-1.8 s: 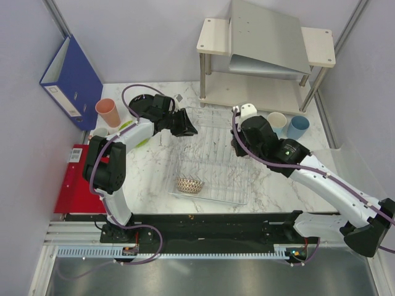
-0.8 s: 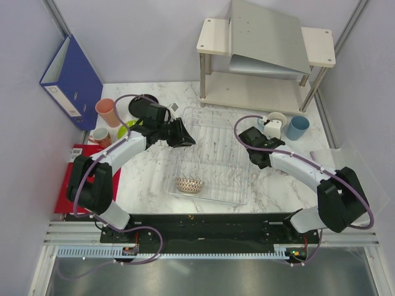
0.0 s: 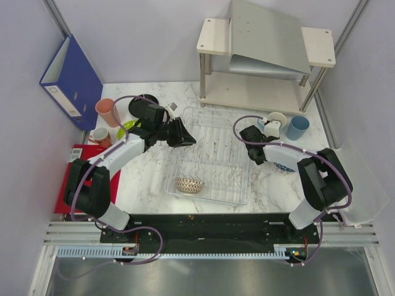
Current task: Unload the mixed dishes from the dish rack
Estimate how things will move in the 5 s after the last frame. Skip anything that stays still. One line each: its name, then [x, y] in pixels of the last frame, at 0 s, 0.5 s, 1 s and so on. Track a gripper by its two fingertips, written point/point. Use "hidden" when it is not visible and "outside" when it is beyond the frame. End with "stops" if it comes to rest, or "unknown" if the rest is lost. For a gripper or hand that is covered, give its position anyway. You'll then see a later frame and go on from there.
robot's left gripper: [192, 143]/[195, 142] [193, 144]/[196, 143] [193, 145]/[196, 143] [193, 145]/[196, 143] [188, 143]/[192, 142] [176, 140]/[181, 139] [179, 151]/[183, 150] [180, 153]/[184, 152] [181, 157]/[185, 156] stops
robot's right gripper: [277, 154]/[277, 154] [275, 153]/[275, 153] [272, 156]/[275, 157] [267, 151]/[278, 155] [226, 147]/[234, 144] [207, 175]/[210, 168] [199, 188]/[201, 183] [191, 185]/[193, 180] [190, 180]/[194, 171] [190, 186]/[193, 179] [188, 187]/[188, 187]

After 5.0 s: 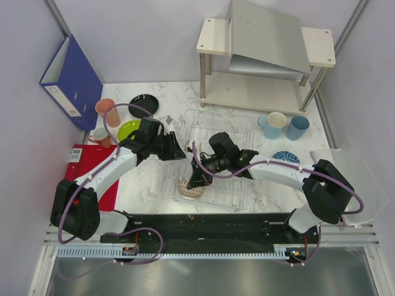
brown patterned bowl: [191, 189] [193, 192] [193, 190] [194, 188] [195, 185] [195, 178] [198, 164] [217, 147] [230, 145] [217, 153] [210, 156]
clear wire dish rack: [212, 159] [214, 161] [213, 160] [210, 156] [207, 152] stops
robot's left gripper: [182, 157]/[185, 156] [185, 157]/[189, 156] [195, 143]/[197, 142] [194, 135]/[196, 134] [187, 131]/[189, 130] [187, 129]/[189, 128] [185, 129]/[188, 127] [185, 115]/[187, 113] [183, 130]/[188, 128] [182, 149]/[196, 151] [186, 148]/[202, 153]
robot's right gripper: [188, 186]/[188, 186] [189, 188]/[189, 188] [190, 187]/[190, 187] [191, 184]/[191, 184] [191, 180]/[191, 180] [193, 179]/[193, 179] [192, 162]/[192, 162] [216, 146]/[216, 146] [215, 154]/[215, 154] [205, 166]/[205, 166] [198, 171]/[198, 171]

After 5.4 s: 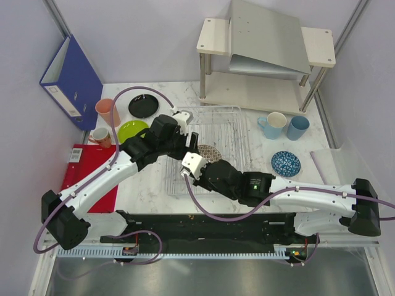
brown patterned bowl: [206, 158] [202, 159] [198, 159] [213, 152] [254, 151] [274, 154] [282, 156] [285, 161] stops
robot's left gripper: [183, 149]/[199, 155] [193, 154]/[193, 154] [187, 154]/[187, 154] [201, 144]/[201, 144] [258, 143]/[258, 143] [269, 147]/[269, 147] [283, 148]/[283, 148] [280, 151]/[281, 152] [281, 144]/[290, 150] [235, 116]/[256, 123] [174, 137]/[197, 141]
robot's right gripper: [196, 171]/[196, 171] [192, 172]/[192, 172] [189, 177]/[203, 156] [237, 138]/[261, 130] [260, 134]/[283, 132] [267, 136]/[286, 130] [261, 141]/[279, 133] [258, 143]/[277, 136] [259, 143]/[278, 136] [278, 134]/[299, 133] [242, 138]/[269, 135]

